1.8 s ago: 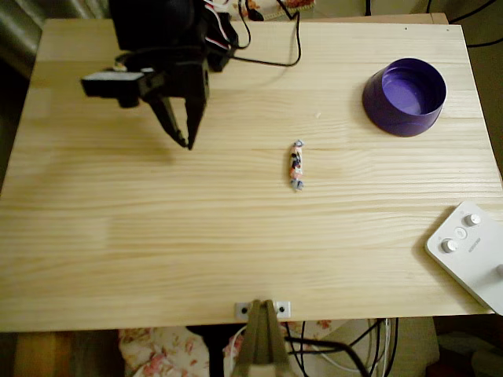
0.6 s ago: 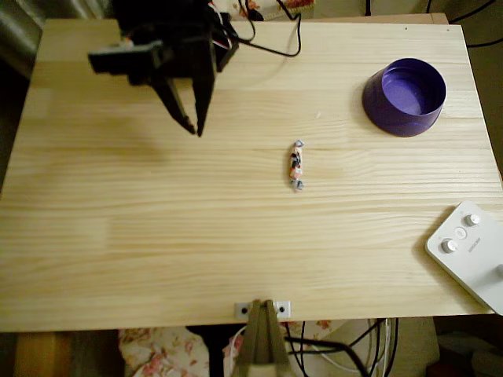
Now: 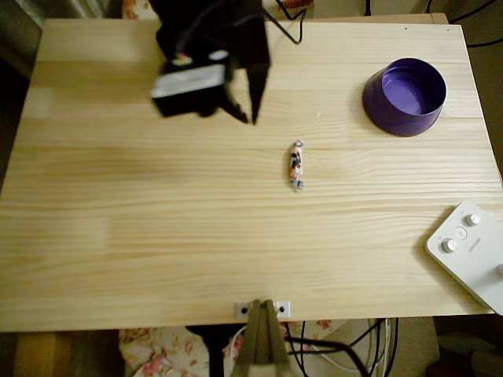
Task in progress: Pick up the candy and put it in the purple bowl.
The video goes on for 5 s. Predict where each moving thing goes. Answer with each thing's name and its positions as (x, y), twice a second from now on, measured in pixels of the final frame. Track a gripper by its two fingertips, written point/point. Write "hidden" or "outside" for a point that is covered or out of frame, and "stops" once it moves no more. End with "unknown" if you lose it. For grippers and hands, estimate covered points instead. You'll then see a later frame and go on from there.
gripper: (251, 124)/(250, 124) (283, 128)/(282, 128) (291, 119)/(290, 119) (297, 118)/(296, 118) (297, 134)/(291, 133) (313, 146)/(295, 144) (313, 156)/(288, 154) (312, 161)/(288, 158) (311, 164)/(289, 160) (314, 167)/(306, 165) (308, 159)/(300, 158)

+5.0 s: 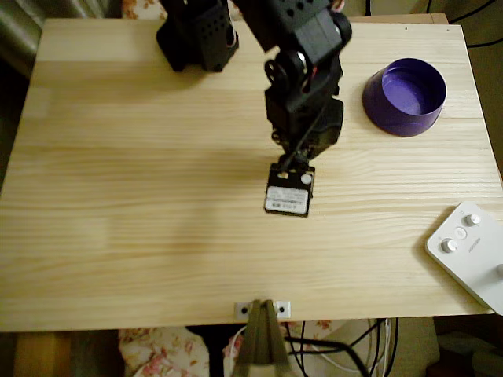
wrapped candy: hidden (306, 130) (356, 102) (407, 74) (434, 57) (428, 72) (407, 103) stops
gripper: (308, 159)/(300, 158) (310, 135)/(302, 136) (371, 75)/(362, 82) (412, 66)/(407, 73) (441, 54)/(437, 61) (436, 58)/(432, 67) (434, 62)/(430, 69) (369, 108)/(368, 109) (302, 133)/(301, 133) (221, 146)/(221, 146) (205, 153)/(204, 153)

